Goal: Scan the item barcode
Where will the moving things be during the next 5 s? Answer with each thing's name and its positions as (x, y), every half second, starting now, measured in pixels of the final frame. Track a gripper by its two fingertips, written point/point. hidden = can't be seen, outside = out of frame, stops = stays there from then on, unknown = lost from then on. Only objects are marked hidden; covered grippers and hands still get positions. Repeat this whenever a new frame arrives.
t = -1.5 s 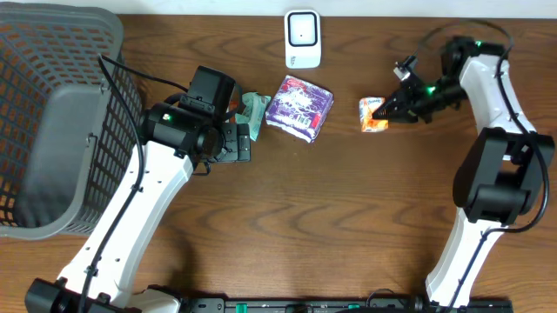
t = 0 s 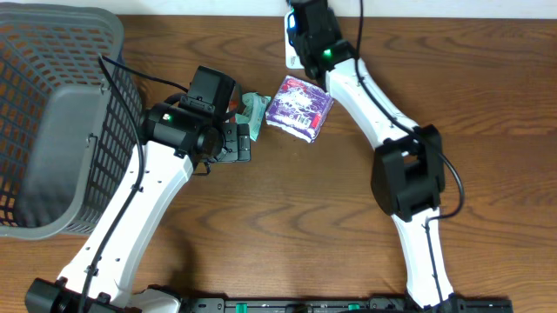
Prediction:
purple and red soft pack: (299, 108) (299, 108) (299, 108) (303, 107) (310, 106) (362, 99) (389, 105) hidden (336, 123) (332, 122) (324, 44)
robot's right gripper: (314, 21)/(314, 21) (450, 49)/(465, 49) (389, 65)/(414, 79) (306, 95)/(336, 105) (317, 111)/(321, 113) (377, 77)/(382, 77) (415, 85)/(420, 85) (338, 109)/(367, 102) (353, 82)/(393, 79) (339, 125)/(350, 125) (338, 42)/(338, 42)

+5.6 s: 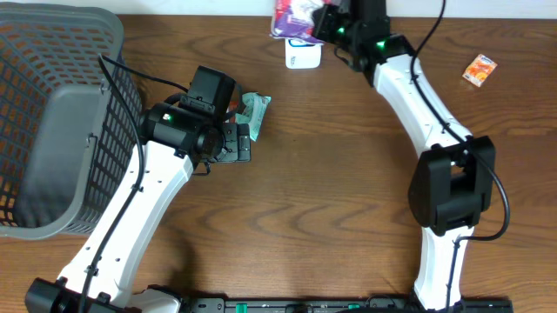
purple and red soft pack: (300, 17) (443, 59) (493, 84) (503, 95) stops
mint green packet: (252, 115) (252, 115) (252, 115) (252, 115) (252, 115) (252, 115) (251, 117) (276, 119) (316, 123) (330, 119) (332, 119)
robot's right gripper: (320, 17)/(321, 17) (465, 63)/(465, 64) (528, 79)/(530, 91) (464, 32)/(475, 64) (288, 79)/(320, 86) (261, 72)/(296, 82) (238, 106)/(263, 113) (278, 118)/(278, 118) (328, 114)/(328, 114) (322, 112)/(350, 109) (313, 101)/(341, 102)

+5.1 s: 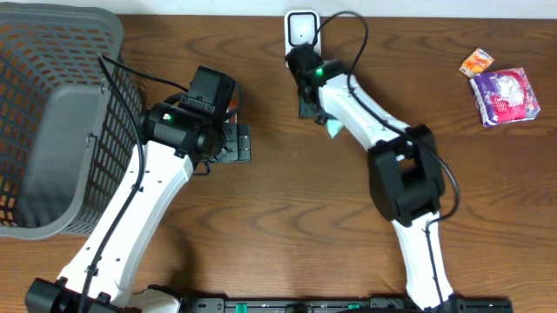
mint green packet: (332, 119) (342, 128) (352, 137) (361, 146) (361, 145) (361, 142) (319, 124) (305, 84) (336, 42) (413, 100) (465, 128)
robot's right gripper: (315, 112)/(342, 112) (329, 112)/(329, 112) (373, 136)/(379, 142) (360, 142)/(378, 143) (347, 152)/(363, 144) (355, 140)/(356, 140) (315, 128)/(316, 128) (298, 80)/(298, 80) (313, 30)/(313, 30) (414, 93)/(414, 93) (491, 102)/(505, 108)

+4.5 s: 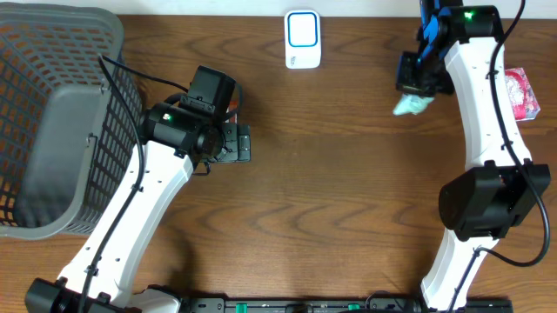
mint green packet: (413, 100) (465, 128) (517, 156) stops
red-orange candy bar: (230, 128) (230, 128) (230, 128) (230, 128) (230, 128) (230, 128) (230, 128) (230, 128) (230, 128) (232, 128) (244, 130)
robot's left gripper: (194, 146)/(240, 146) (194, 146)/(240, 146) (194, 146)/(240, 146) (194, 146)/(240, 146) (194, 146)/(240, 146) (194, 146)/(240, 146) (199, 132)/(245, 131) (192, 115)/(222, 115) (199, 122)/(228, 122) (225, 124)/(252, 127) (223, 138)/(245, 141)
robot's right gripper: (414, 93)/(414, 93) (491, 102)/(505, 108) (464, 113)/(505, 140) (461, 99)/(500, 127) (410, 75)/(443, 100) (354, 87)/(395, 97) stops

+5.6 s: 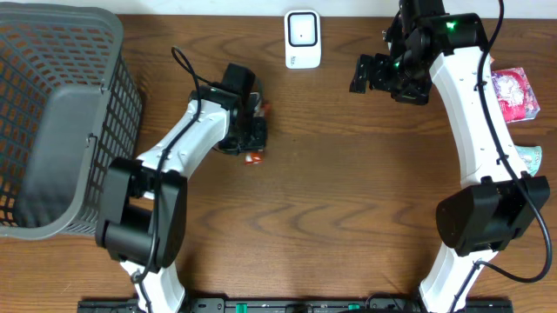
red-orange candy bar: (258, 132) (293, 158) (290, 156) (290, 156) (290, 156) (291, 157) (304, 159) (312, 160) (312, 160) (307, 155) (288, 137)
robot's left gripper: (259, 146)/(260, 146) (251, 153)/(286, 149) (181, 136)/(223, 127) (158, 143)/(199, 129) stops
robot's right gripper: (352, 88)/(394, 97) (352, 88)/(394, 97) (342, 78)/(382, 91) (310, 110)/(350, 117) (304, 138)/(325, 145) (284, 156)/(297, 167) (322, 154)/(341, 160) (311, 140)/(333, 139) (304, 163)/(322, 161) (314, 163)/(314, 163) (282, 132)/(282, 132)

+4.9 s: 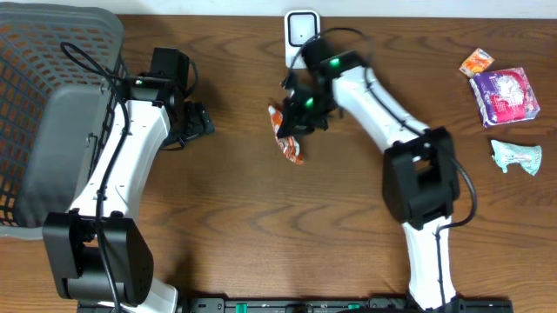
red-orange candy bar: (285, 135) (310, 146) (323, 150) (323, 150) (323, 150) (323, 150) (317, 143) (300, 141) (286, 157) (282, 159) (282, 159)
robot's right gripper: (280, 137)/(280, 137) (309, 153)/(311, 154) (342, 123)/(368, 126) (295, 135)/(333, 122) (298, 142)/(333, 122) (300, 167)/(333, 151) (322, 155)/(325, 154) (296, 137)/(296, 137) (302, 152)/(316, 157) (280, 129)/(310, 125) (262, 136)/(289, 135)

